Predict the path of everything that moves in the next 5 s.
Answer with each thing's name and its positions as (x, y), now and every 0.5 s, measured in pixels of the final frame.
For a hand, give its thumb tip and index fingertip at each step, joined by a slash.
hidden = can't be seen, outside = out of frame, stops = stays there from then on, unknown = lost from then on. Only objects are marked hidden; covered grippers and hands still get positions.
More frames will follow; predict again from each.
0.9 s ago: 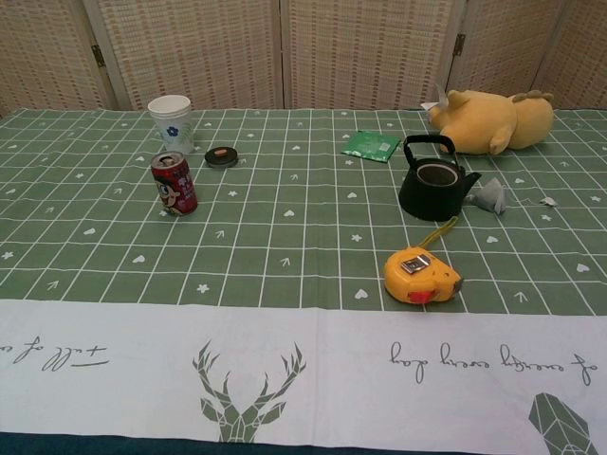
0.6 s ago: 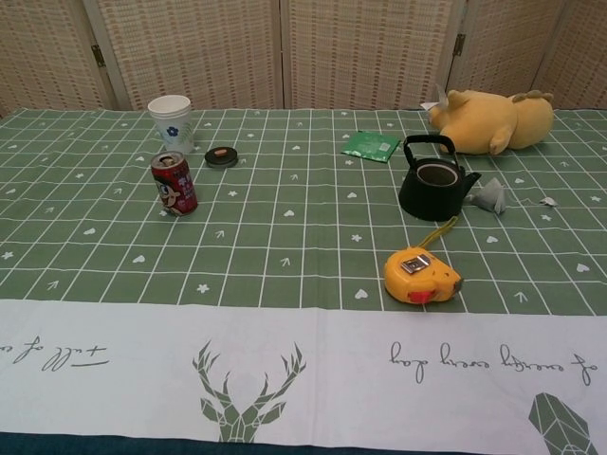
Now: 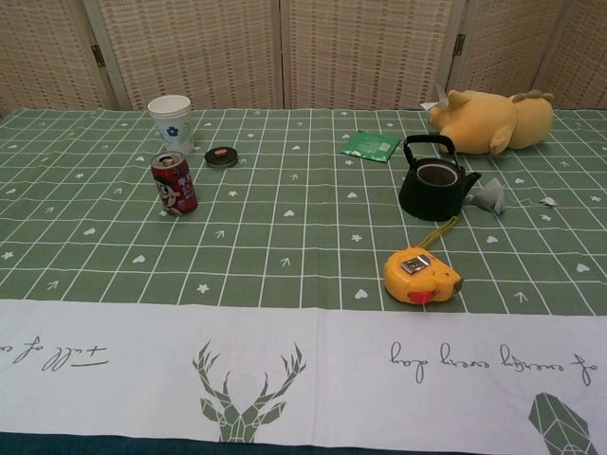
gray pyramid tea bag: (489, 197) (489, 197) (489, 197) (489, 197) (489, 197) (489, 197) (489, 197) (489, 197) (489, 197) (478, 166) (485, 134)
five-fingered robot hand: outside (587, 191)/(576, 170) (573, 202)/(563, 183) (558, 207)/(549, 188) (551, 211)/(542, 193) (549, 210)/(544, 198) (550, 209)/(550, 202) (546, 198)/(552, 189) (523, 141)/(530, 131) (526, 54)/(536, 44) (517, 19)/(528, 8)

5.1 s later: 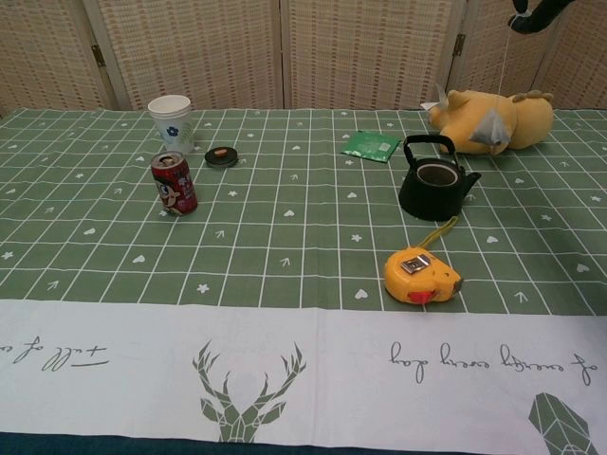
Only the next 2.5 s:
gray pyramid tea bag: (490, 131) (439, 170) (439, 179) stops
five-fingered robot hand: (511, 22)/(522, 10) (478, 67)/(485, 58) (475, 103)/(481, 94) (519, 162)/(521, 153) (532, 177)/(490, 109) outside

